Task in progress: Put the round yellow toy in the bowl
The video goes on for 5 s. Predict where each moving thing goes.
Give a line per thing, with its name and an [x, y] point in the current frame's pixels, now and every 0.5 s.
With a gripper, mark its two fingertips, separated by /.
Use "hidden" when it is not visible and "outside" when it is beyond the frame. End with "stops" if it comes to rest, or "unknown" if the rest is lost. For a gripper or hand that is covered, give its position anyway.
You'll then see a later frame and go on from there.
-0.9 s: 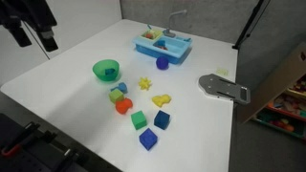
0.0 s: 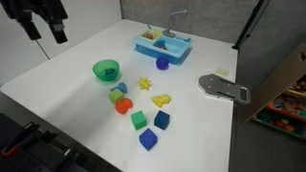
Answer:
gripper: [61, 44]/[37, 42] [87, 30]/[64, 29] [112, 19]/[92, 19] [130, 26]/[112, 23] [144, 40]/[128, 36] [153, 57]/[137, 53] [154, 58]/[138, 55] [152, 67]/[137, 63] [154, 74]/[139, 72] [151, 81]/[137, 78] [151, 86]/[137, 84]

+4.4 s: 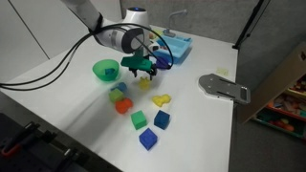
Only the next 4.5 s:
yellow spiky round toy: [145, 84] [144, 79] [143, 75] [141, 70] [126, 64] [113, 63] [105, 72] [102, 72] stops
gripper: [151, 80]/[137, 77] [151, 85]/[137, 83] [149, 86]/[142, 85] [145, 74]/[141, 74] [131, 65]/[127, 65] [113, 64]/[108, 64] [113, 61]/[98, 61] [117, 52]/[100, 50] [114, 42]/[96, 37] [98, 28]/[79, 23]

